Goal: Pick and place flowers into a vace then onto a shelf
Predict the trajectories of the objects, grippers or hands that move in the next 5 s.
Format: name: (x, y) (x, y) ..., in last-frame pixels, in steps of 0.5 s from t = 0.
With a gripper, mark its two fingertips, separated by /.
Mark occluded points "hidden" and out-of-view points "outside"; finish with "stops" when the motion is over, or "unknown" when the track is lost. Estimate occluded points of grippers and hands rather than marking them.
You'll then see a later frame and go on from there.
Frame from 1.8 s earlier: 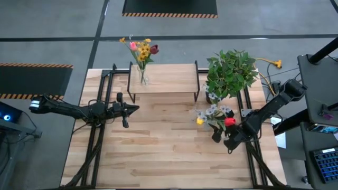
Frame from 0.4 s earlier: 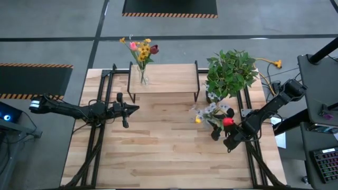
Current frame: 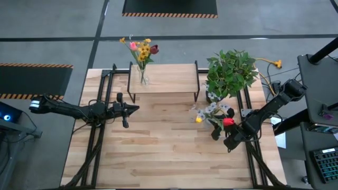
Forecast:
glass vase with red, yellow and pale blue flowers: (212, 116) (212, 115) (210, 119) (205, 122) (198, 109) (187, 93) (177, 78) (180, 85) (174, 88) (180, 72) (177, 62)
robot's right gripper: (209, 119)/(211, 116) (208, 120)/(210, 117) (202, 125)/(204, 122) (195, 128)/(196, 124) (187, 114)/(188, 110) (180, 88)/(181, 84) (173, 82)/(174, 79) (179, 97)/(181, 93) (174, 96)/(177, 93) (177, 80)/(180, 79) (176, 73)/(179, 71)

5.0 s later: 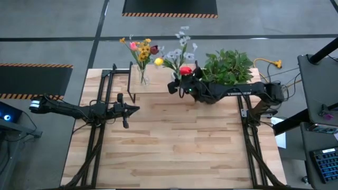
glass vase with red, yellow and pale blue flowers: (177, 62) (178, 59) (175, 60) (172, 63) (168, 65) stops
robot's left gripper: (139, 107)/(139, 108) (139, 108)/(139, 108) (139, 108)/(139, 108) (139, 107)/(139, 108) (138, 105)/(138, 105) (138, 105)/(138, 105) (138, 105)/(138, 105) (138, 104)/(138, 104) (136, 103)/(136, 103) (135, 105)/(135, 105) (131, 108)/(131, 108)
robot's right gripper: (176, 73)/(179, 71) (176, 70)/(179, 68) (174, 72)/(178, 70) (173, 73)/(179, 69) (170, 82)/(176, 77) (171, 92)/(175, 85) (181, 125)/(183, 116) (195, 128)/(195, 120) (202, 108)/(202, 101) (207, 107)/(208, 100) (210, 108)/(210, 102)

